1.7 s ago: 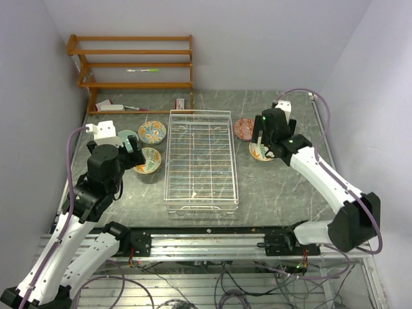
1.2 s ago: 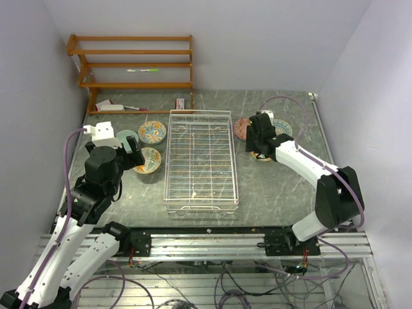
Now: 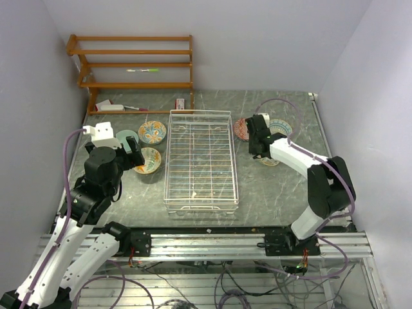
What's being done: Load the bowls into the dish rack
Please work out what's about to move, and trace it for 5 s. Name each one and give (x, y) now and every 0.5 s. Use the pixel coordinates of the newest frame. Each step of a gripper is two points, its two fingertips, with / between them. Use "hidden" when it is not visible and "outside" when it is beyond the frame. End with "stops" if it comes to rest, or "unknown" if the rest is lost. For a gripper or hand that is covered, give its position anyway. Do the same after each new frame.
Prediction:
white bowl with orange flowers and green leaves: (269, 154) (240, 128) (199, 145) (183, 154) (178, 149) (179, 149) (182, 149) stops
robot's left gripper: (113, 149)/(138, 145) (113, 150)/(138, 146) (108, 152)/(134, 148) (103, 154)/(129, 149) (99, 155)/(125, 150) (97, 156)/(123, 151) stops
robot's right gripper: (256, 149)/(257, 149) (230, 127)/(231, 127) (196, 144)/(197, 143) (181, 151)/(181, 151) (177, 146)/(178, 146) (181, 145)/(181, 145) (183, 145)/(185, 146) (184, 140)/(184, 141) (183, 132)/(184, 133) (187, 132)/(188, 134) (193, 131)/(195, 134)

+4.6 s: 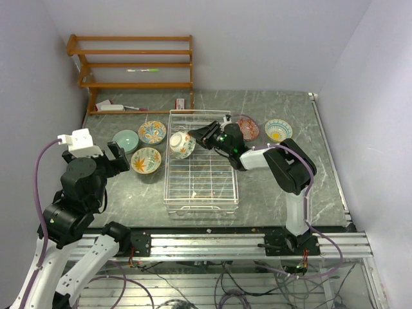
white bowl with orange flowers and green leaves: (182, 144) (185, 147) (187, 151) (187, 151) (187, 151) (187, 150) (185, 141) (184, 137) (184, 134) stops
robot's right gripper: (189, 133)/(191, 135) (194, 132)/(197, 136) (195, 135)/(201, 140) (191, 135)/(201, 137) (196, 156)/(207, 153) (187, 156)/(198, 152) (185, 144)/(195, 141) (184, 138)/(194, 136) (188, 137)/(201, 134) (233, 119)/(250, 121) (252, 131)/(266, 135)

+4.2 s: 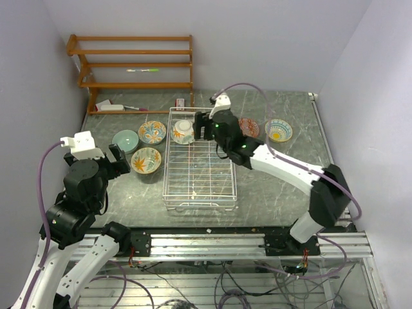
blue zigzag bowl with red interior: (246, 129) (246, 129) (246, 129) (246, 129) (247, 138) (253, 152) (255, 154) (255, 154) (255, 154) (257, 154) (237, 141)
robot's left gripper: (95, 156)/(122, 151) (98, 156)/(125, 150) (100, 156)/(127, 151) stops
robot's right gripper: (194, 125)/(212, 122) (252, 125)/(268, 130) (250, 133)/(263, 137) (248, 135)/(258, 138) (256, 137)/(258, 138) (264, 157)/(266, 158) (264, 152)/(276, 156) (242, 152)/(254, 152) (241, 158)/(251, 157) (248, 156)/(249, 156) (236, 129)/(237, 129)

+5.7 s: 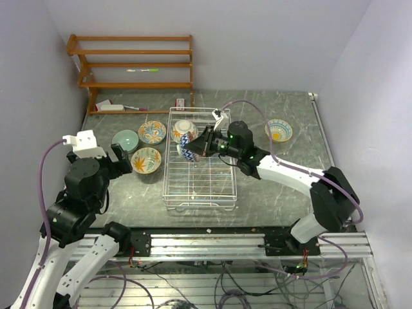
blue zigzag bowl with red interior: (188, 147) (181, 154) (180, 156) (186, 154) (186, 153) (179, 153) (183, 153) (185, 153) (184, 158) stops
robot's left gripper: (99, 156)/(125, 151) (95, 157)/(122, 152) (90, 158)/(117, 153) stops
robot's right gripper: (185, 146)/(185, 146) (178, 149)/(178, 149) (178, 151)/(178, 152) (186, 150)/(186, 150) (188, 147)/(188, 148) (179, 146)/(180, 147) (184, 146)/(185, 147) (189, 147)/(190, 149) (197, 154)/(199, 156) (203, 154)/(206, 156) (219, 127)/(229, 129)

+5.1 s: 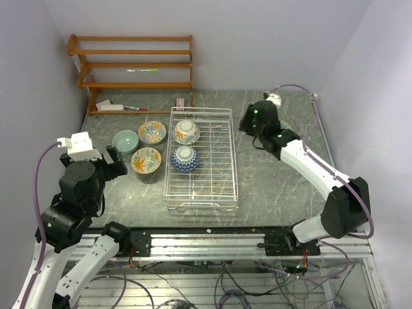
yellow bowl with blue-patterned interior: (279, 131) (279, 131) (279, 131) (276, 131) (240, 135) (198, 154) (182, 174) (179, 181) (178, 183) (179, 181) (181, 181)
robot's right gripper: (240, 122)/(251, 126) (260, 132)/(270, 134) (265, 135)/(274, 136) (269, 132)/(270, 132) (239, 119)/(240, 119) (199, 163)/(200, 163) (184, 176)/(184, 176) (182, 180)/(182, 181) (182, 181)/(182, 181) (186, 183)/(188, 184) (191, 188)/(195, 189)

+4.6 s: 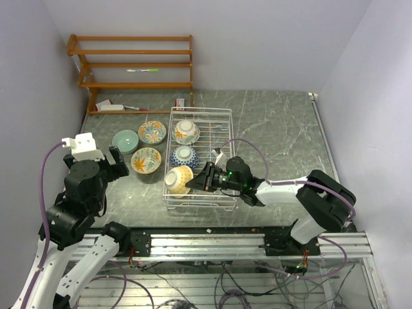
robot's left gripper: (94, 159)/(121, 154) (95, 159)/(122, 154) (95, 159)/(122, 154) (96, 159)/(123, 153) (99, 156)/(126, 151) (107, 153)/(133, 149) (121, 154)/(144, 149) (140, 156)/(156, 148) (147, 156)/(159, 147) (147, 160)/(157, 151) (148, 158)/(159, 148)
robot's right gripper: (186, 184)/(188, 185) (192, 188)/(196, 189) (188, 182)/(196, 182) (189, 159)/(201, 157) (202, 154)/(214, 152) (197, 151)/(208, 149) (201, 140)/(213, 138) (222, 141)/(234, 139) (226, 146)/(238, 143) (227, 147)/(238, 145) (228, 149)/(239, 146)

